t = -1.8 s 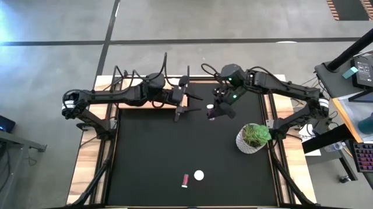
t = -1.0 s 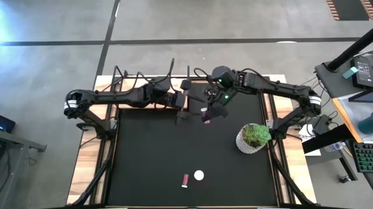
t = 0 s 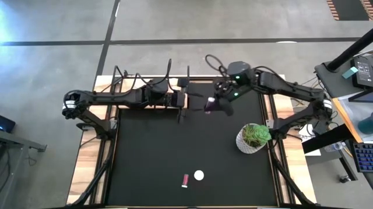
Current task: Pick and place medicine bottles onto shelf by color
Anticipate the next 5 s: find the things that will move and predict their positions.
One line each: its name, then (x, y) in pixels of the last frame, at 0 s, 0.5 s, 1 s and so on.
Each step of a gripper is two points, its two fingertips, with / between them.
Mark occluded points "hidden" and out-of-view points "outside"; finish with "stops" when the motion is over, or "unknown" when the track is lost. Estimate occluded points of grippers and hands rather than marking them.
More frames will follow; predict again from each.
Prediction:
pink bottle with white cap: (209, 106) (209, 93) (209, 91) (211, 87) (211, 87) (210, 87) (209, 86) (207, 86) (209, 88) (210, 100) (209, 106)
left gripper: (205, 96)/(203, 110) (205, 92)/(204, 105) (205, 91)/(204, 105) (205, 89)/(205, 103) (202, 88)/(205, 101) (204, 89)/(205, 103) (204, 89)/(204, 103) (203, 89)/(204, 103) (200, 87)/(203, 100) (200, 88)/(202, 101) (201, 98)/(203, 108)
right gripper: (204, 107)/(205, 110) (202, 96)/(203, 98) (202, 94)/(203, 96) (203, 90)/(204, 92) (203, 89)/(204, 91) (202, 89)/(203, 91) (202, 88)/(203, 90) (202, 88)/(203, 91) (205, 89)/(205, 93) (206, 101)/(206, 106) (206, 107)/(206, 112)

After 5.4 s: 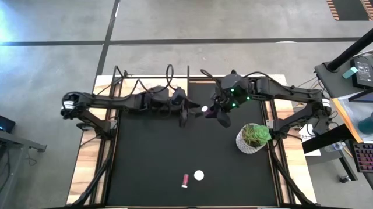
pink bottle with white cap: (207, 111) (207, 113) (206, 115) (206, 116) (205, 115) (204, 115) (204, 114) (204, 114) (205, 114) (199, 104) hidden
left gripper: (201, 106)/(203, 114) (201, 106)/(203, 114) (201, 106)/(203, 114) (201, 107)/(203, 114) (202, 108)/(203, 115) (202, 109)/(203, 115) (202, 110)/(203, 115) (202, 110)/(203, 114) (202, 109)/(203, 114) (198, 100)/(199, 104) (172, 100)/(175, 103)
right gripper: (206, 112)/(205, 117) (205, 113)/(204, 119) (204, 115)/(203, 121) (204, 116)/(202, 122) (203, 115)/(201, 121) (202, 115)/(200, 120) (202, 114)/(200, 120) (202, 113)/(200, 120) (206, 111)/(205, 121) (221, 107)/(221, 117) (227, 101)/(226, 111)

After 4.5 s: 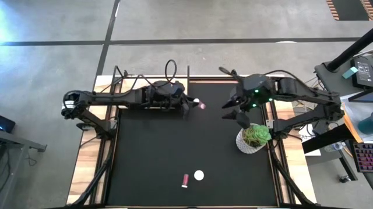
pink bottle with white cap: (199, 104) hidden hidden hidden hidden (148, 100) (148, 100) (148, 100) hidden hidden hidden
left gripper: (198, 100)/(199, 104) (172, 100)/(175, 103) (151, 100)/(155, 101) (148, 100)/(152, 101) (146, 99)/(151, 100) (145, 99)/(151, 100) (144, 98)/(152, 100) (144, 98)/(153, 100) (143, 97)/(153, 100) (146, 97)/(156, 101) (159, 94)/(164, 97)
right gripper: (221, 107)/(221, 117) (227, 101)/(226, 111) (230, 96)/(229, 106) (228, 97)/(226, 107) (229, 96)/(227, 107) (229, 96)/(227, 107) (229, 96)/(227, 107) (229, 96)/(227, 107) (229, 96)/(227, 107) (229, 97)/(227, 107) (224, 102)/(223, 111)

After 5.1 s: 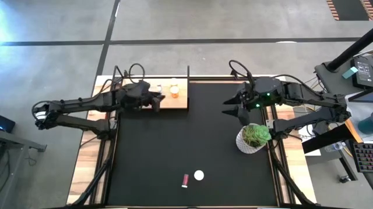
orange bottle with white cap: (199, 175) (199, 175) (199, 175) (199, 175) (199, 175) (199, 175) (199, 175) (199, 175) hidden (192, 157) (186, 137)
left gripper: (161, 93)/(166, 96) (170, 99)/(172, 104) (171, 106)/(169, 113) (171, 114)/(169, 121) (169, 123)/(167, 130) (168, 129)/(166, 136) (168, 133)/(165, 140) (168, 133)/(165, 140) (168, 132)/(165, 140) (168, 132)/(166, 139) (167, 127)/(164, 135)
right gripper: (223, 103)/(221, 112) (207, 129)/(207, 138) (204, 153)/(206, 162) (200, 162)/(205, 172) (196, 167)/(202, 179) (194, 170)/(200, 181) (193, 171)/(199, 183) (193, 172)/(199, 182) (194, 172)/(199, 180) (191, 161)/(195, 169) (183, 134)/(185, 142)

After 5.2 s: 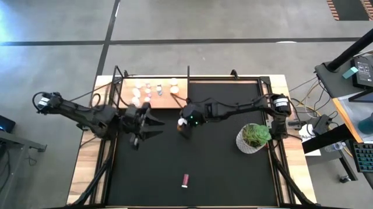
orange bottle with white cap: (182, 124) (183, 122) (183, 120) (183, 120) (183, 120) (183, 120) (183, 120) (183, 120) (183, 120) (183, 120) (180, 114)
left gripper: (166, 124)/(163, 132) (161, 113)/(158, 120) (157, 104)/(155, 110) (159, 104)/(157, 110) (162, 106)/(161, 113) (169, 109)/(171, 117) (176, 111)/(181, 121) (181, 113)/(186, 124) (180, 114)/(186, 123) (180, 116)/(186, 123) (177, 111)/(183, 117)
right gripper: (180, 120)/(180, 129) (180, 118)/(180, 127) (180, 116)/(180, 125) (180, 114)/(180, 126) (180, 112)/(180, 126) (192, 109)/(192, 121) (205, 106)/(203, 117) (214, 105)/(211, 114) (219, 106)/(215, 115) (223, 106)/(218, 116) (223, 106)/(218, 116)

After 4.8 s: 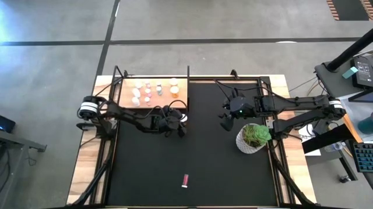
orange bottle with white cap: (183, 120) (176, 106) (172, 99) stops
left gripper: (180, 117)/(186, 122) (172, 103)/(179, 109) (168, 96)/(176, 102) (168, 96)/(176, 101) (169, 96)/(177, 102) (169, 96)/(177, 102) (168, 96)/(178, 103) (167, 95)/(179, 103) (172, 100)/(180, 109) (177, 105)/(181, 115) (181, 109)/(182, 120)
right gripper: (223, 106)/(218, 116) (223, 106)/(218, 116) (223, 106)/(218, 116) (223, 106)/(218, 116) (223, 106)/(218, 116) (223, 106)/(218, 116) (223, 106)/(218, 116) (223, 106)/(218, 116) (213, 113)/(210, 123) (204, 120)/(202, 130) (197, 126)/(195, 135)

